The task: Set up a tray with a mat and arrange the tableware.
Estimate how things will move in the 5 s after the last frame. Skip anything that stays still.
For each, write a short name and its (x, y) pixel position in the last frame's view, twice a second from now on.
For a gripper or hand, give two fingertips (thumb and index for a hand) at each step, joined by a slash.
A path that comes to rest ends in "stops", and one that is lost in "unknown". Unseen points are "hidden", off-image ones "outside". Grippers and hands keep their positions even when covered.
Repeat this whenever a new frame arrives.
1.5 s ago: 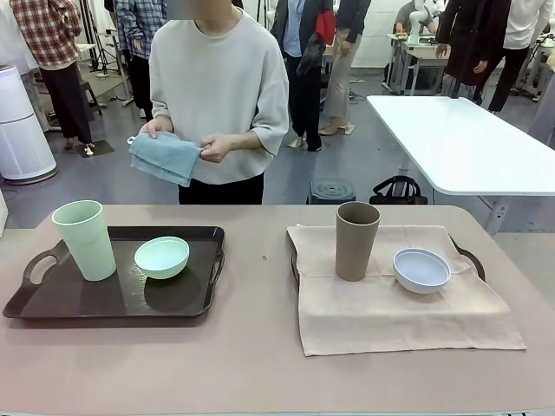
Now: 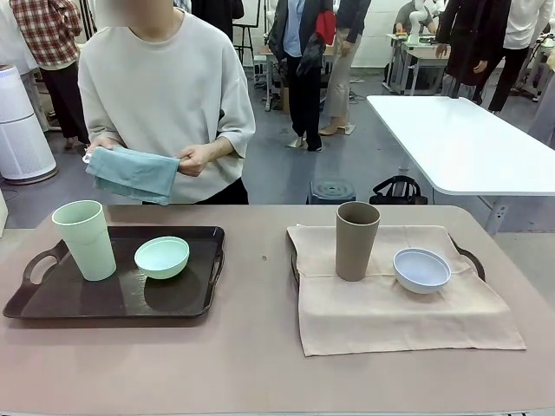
blue cloth mat: (133, 174) (134, 174) (135, 173) (136, 172) (172, 175) (154, 179) (161, 174) (172, 174) (180, 175) (183, 177) (185, 176)
hand on the left: (112, 148)/(99, 150) (120, 144)/(108, 146) (127, 141)/(117, 141) (135, 137)/(126, 137) (165, 139)/(153, 143) (160, 140)/(151, 146) (154, 138)/(149, 146) (162, 135)/(157, 142) (167, 133)/(163, 140) (168, 135)/(166, 143) (168, 133)/(170, 143)
hand on the right: (178, 156)/(177, 165) (179, 161)/(179, 172) (181, 165)/(182, 179) (182, 170)/(185, 186) (167, 137)/(165, 151) (172, 134)/(160, 146) (171, 132)/(160, 145) (178, 133)/(169, 143) (180, 134)/(173, 142) (179, 135)/(172, 141) (187, 134)/(181, 141)
robot's right gripper: outside outside outside outside outside outside/(525, 156) (452, 191)/(403, 168) (402, 187)/(349, 167) (406, 184)/(353, 163) (348, 199)/(296, 184) (268, 198)/(219, 188)

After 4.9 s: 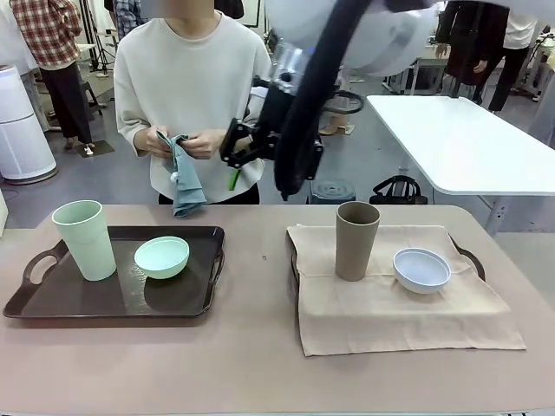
blue cloth mat: (185, 178) (184, 170) (183, 162) (182, 156) (177, 159) (173, 161) (176, 163) (180, 165) hidden hidden hidden
hand on the left: (167, 136)/(169, 146) (170, 121)/(173, 129) (172, 106)/(177, 112) (171, 95)/(177, 101) (154, 104)/(161, 110) (138, 113)/(144, 119) (143, 129)/(134, 136) (160, 126)/(160, 135) (164, 117)/(168, 126) (162, 126)/(166, 133) (163, 126)/(166, 133)
hand on the right: (186, 136)/(180, 143) (191, 126)/(186, 132) (195, 116)/(192, 120) (199, 108)/(196, 111) outside outside outside outside outside outside outside
robot's left gripper: outside outside/(10, 193) outside/(8, 192) outside/(10, 191) outside/(26, 199) (29, 227)/(46, 206) (30, 230)/(47, 209) (37, 233)/(56, 210) (46, 238)/(63, 214) (57, 249)/(74, 226) (65, 251)/(83, 229)
robot's right gripper: (280, 199)/(230, 188) (234, 201)/(185, 190) (234, 199)/(185, 188) (246, 203)/(199, 199) (229, 217)/(184, 220) (218, 234)/(175, 239) (216, 237)/(173, 242) (216, 240)/(174, 245) (208, 249)/(168, 254) (202, 252)/(161, 257) (205, 248)/(166, 251)

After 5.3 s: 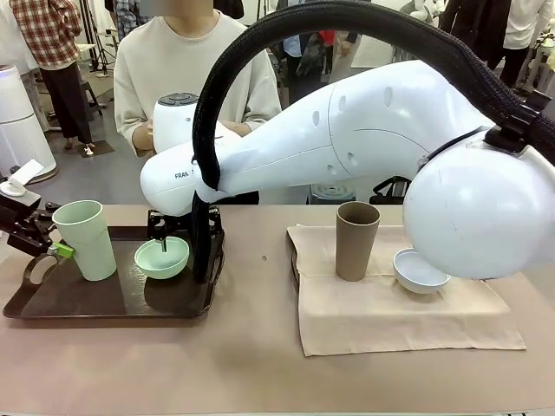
light green cup: (86, 240) (86, 240) (86, 240) (88, 239) (89, 238) (55, 191) (23, 144) stops
light green bowl: (162, 257) (162, 257) (162, 257) (161, 256) (160, 256) (151, 213) (138, 172) stops
blue cloth mat: hidden hidden (178, 169) (180, 175) (182, 180) (182, 179) (174, 177) (153, 169) (132, 210) (127, 237) (122, 265)
hand on the left: (156, 126)/(161, 133) (143, 124)/(140, 129) (133, 122)/(125, 126) (128, 121)/(121, 126) (123, 120)/(117, 125) (125, 119)/(115, 124) (106, 109)/(97, 116) (69, 109)/(57, 116) (19, 188)/(26, 199) (36, 197)/(35, 206) (53, 205)/(45, 212)
hand on the right: outside outside (238, 132)/(236, 138) (243, 130)/(240, 136) (248, 128)/(244, 134) (238, 128)/(236, 134) (240, 127)/(238, 132) (227, 126)/(226, 132) (212, 201)/(219, 204) (225, 201)/(230, 206) (237, 200)/(240, 207)
robot's left gripper: (74, 254)/(92, 233) (81, 258)/(99, 236) (90, 260)/(106, 242) (91, 261)/(107, 243) (102, 255)/(104, 251) (74, 231)/(88, 212) (23, 173)/(43, 151) stops
robot's right gripper: (205, 247)/(166, 249) (205, 248)/(165, 250) (201, 254)/(175, 256) (195, 256)/(180, 257) (186, 256)/(183, 256) (185, 231)/(183, 231) (174, 174)/(171, 174) stops

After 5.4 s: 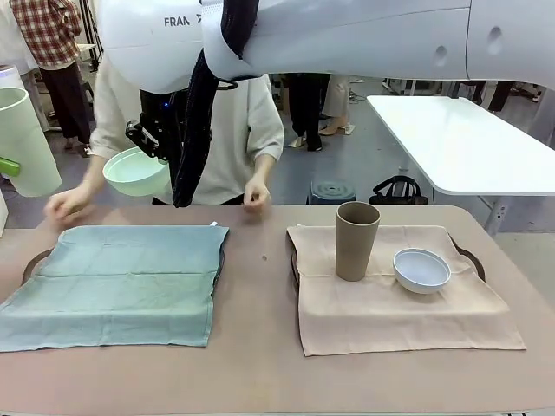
light green cup: (23, 141) (23, 141) (23, 141) (31, 174) (43, 205) (53, 217) (62, 224) (79, 231) (88, 235) stops
light green bowl: (137, 171) (137, 171) (136, 171) (141, 203) (147, 232) (151, 240) (152, 245) (155, 251) (159, 260) stops
hand on the left: (66, 212)/(52, 217) (150, 203)/(140, 207) (152, 206)/(145, 212) (151, 207)/(145, 214) (152, 207)/(147, 214) (156, 207)/(151, 214) outside (175, 207)/(169, 215) stops
hand on the right: (247, 200)/(249, 209) (253, 204)/(260, 213) (258, 205)/(264, 214) (263, 205)/(269, 214) (268, 205)/(273, 214) (273, 205)/(278, 214) (279, 205)/(284, 214) (275, 205)/(280, 214) stops
robot's left gripper: (21, 171)/(41, 149) (21, 171)/(41, 149) (21, 171)/(41, 149) (33, 200)/(52, 178) (52, 236)/(69, 214) (56, 240)/(73, 218) (68, 251)/(86, 229) (85, 256)/(100, 235) (93, 261)/(108, 239) (94, 261)/(109, 237) (79, 252)/(91, 227)
robot's right gripper: (174, 174)/(171, 174) (174, 174)/(171, 174) (174, 174)/(171, 174) (172, 209)/(170, 209) (176, 239)/(174, 238) (180, 241)/(178, 241) (179, 249)/(177, 249) (183, 256)/(181, 256) (186, 264)/(184, 264) (198, 263)/(173, 261) (194, 252)/(173, 250)

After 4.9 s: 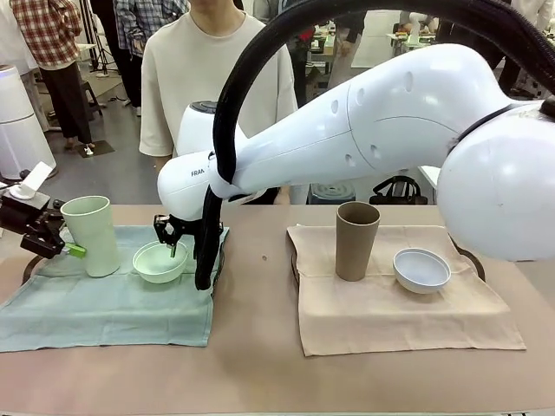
robot's left gripper: (84, 253)/(97, 229) (50, 252)/(64, 229) (10, 232)/(20, 207) (55, 197)/(30, 180) (70, 200)/(40, 187) (89, 197)/(59, 184) (88, 197)/(58, 184) (88, 197)/(57, 184) (88, 197)/(57, 185) (71, 204)/(35, 199) (65, 207)/(28, 203)
robot's right gripper: (194, 256)/(173, 254) (197, 239)/(174, 237) (200, 214)/(175, 212) (214, 202)/(188, 199) (247, 194)/(218, 193) (292, 174)/(246, 172) (289, 176)/(242, 174) (290, 175)/(243, 174) (291, 177)/(246, 175) (378, 194)/(332, 192) (475, 197)/(427, 184)

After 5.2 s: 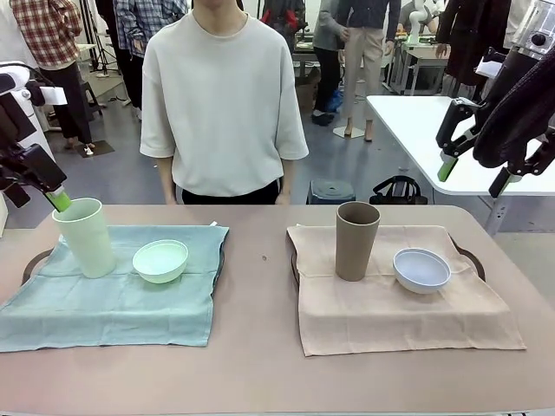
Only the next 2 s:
robot's left gripper: (65, 208)/(28, 204) (57, 200)/(21, 202) outside outside outside
robot's right gripper: (491, 194)/(442, 179) (494, 199)/(449, 181) outside/(539, 165) outside outside

